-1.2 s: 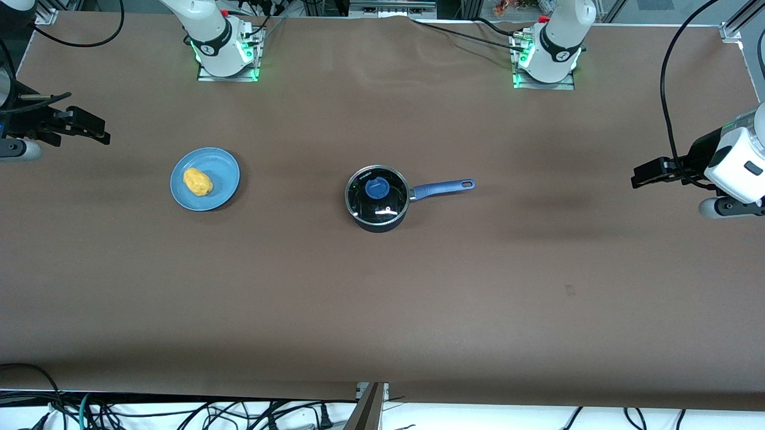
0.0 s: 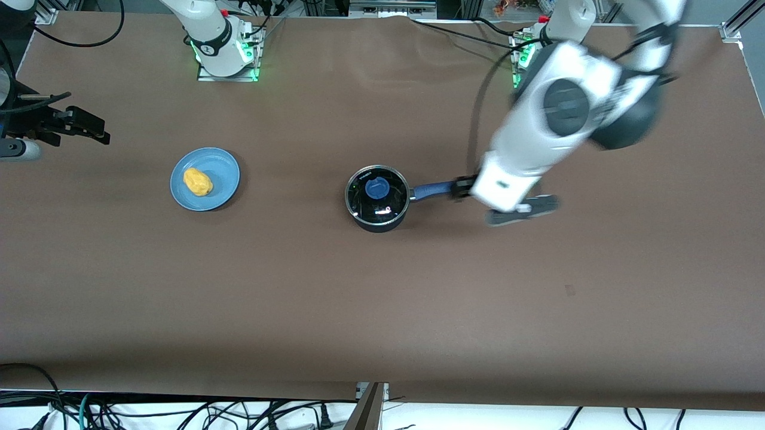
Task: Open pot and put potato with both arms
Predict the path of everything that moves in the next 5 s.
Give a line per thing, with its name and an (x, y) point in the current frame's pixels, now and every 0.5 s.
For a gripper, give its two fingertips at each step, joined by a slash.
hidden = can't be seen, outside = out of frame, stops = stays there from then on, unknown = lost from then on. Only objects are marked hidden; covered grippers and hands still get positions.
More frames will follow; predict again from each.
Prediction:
glass lid with blue knob: (377, 195) (377, 195) (377, 195) (377, 195) (378, 197) (382, 201) (452, 227) (541, 247) (579, 250) (585, 248) (589, 246)
robot's left gripper: (458, 197)/(497, 188) (387, 209)/(419, 196) (365, 198)/(396, 185) (362, 194)/(392, 181) (364, 192)/(386, 183) (368, 197)/(389, 187) (437, 225)/(462, 219) (541, 242)/(567, 241) (580, 243)/(603, 246) (585, 240)/(607, 243) (592, 239)/(625, 244)
robot's right gripper: (61, 142)/(107, 141) (61, 142)/(106, 140) (60, 142)/(106, 140) (60, 142)/(105, 140) (60, 141)/(105, 140) (59, 141)/(105, 140) (62, 141)/(107, 138) (104, 162)/(143, 152) (154, 187)/(187, 173) (183, 191)/(211, 175) (190, 192)/(207, 181)

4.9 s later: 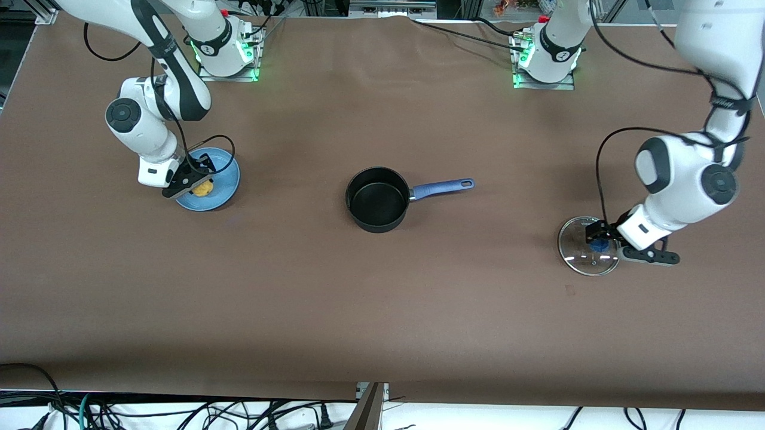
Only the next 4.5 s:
yellow potato: (197, 182) (225, 176) (253, 171) (339, 191) (370, 199) (378, 198) (385, 198) stops
robot's left gripper: (589, 241)/(621, 245) (612, 212)/(650, 216) (628, 174)/(672, 175) stops
robot's right gripper: (190, 191)/(208, 181) (177, 187)/(198, 176) (233, 177)/(256, 173) (330, 196)/(352, 197) (361, 202)/(381, 205) (367, 201)/(386, 203) (357, 202)/(389, 204) (269, 191)/(309, 195) (150, 184)/(194, 186) (81, 149)/(125, 151)

